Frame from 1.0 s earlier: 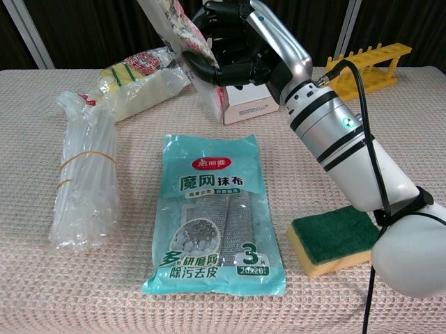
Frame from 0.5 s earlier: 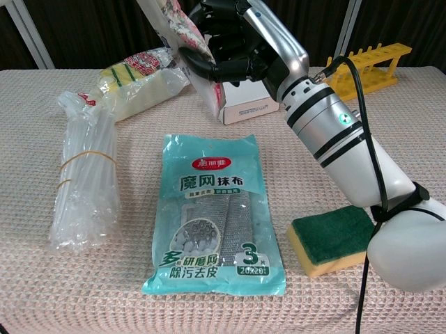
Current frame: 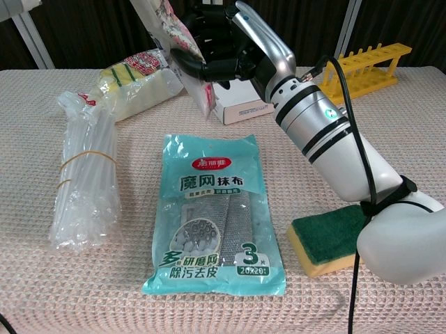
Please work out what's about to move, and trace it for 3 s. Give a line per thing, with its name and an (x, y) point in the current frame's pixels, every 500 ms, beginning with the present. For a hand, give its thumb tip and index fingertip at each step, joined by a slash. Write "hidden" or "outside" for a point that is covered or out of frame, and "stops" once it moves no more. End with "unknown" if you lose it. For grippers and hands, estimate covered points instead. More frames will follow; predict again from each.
floral tube with white cap: (171, 42) (161, 49) (158, 55) (161, 60) (167, 67) (175, 70) (268, 99)
right robot hand: (174, 53)/(178, 31) (164, 60)/(169, 39) (158, 65)/(166, 44) (157, 69)/(165, 48) (157, 71)/(166, 50) (166, 74)/(176, 54) (263, 105)/(261, 83)

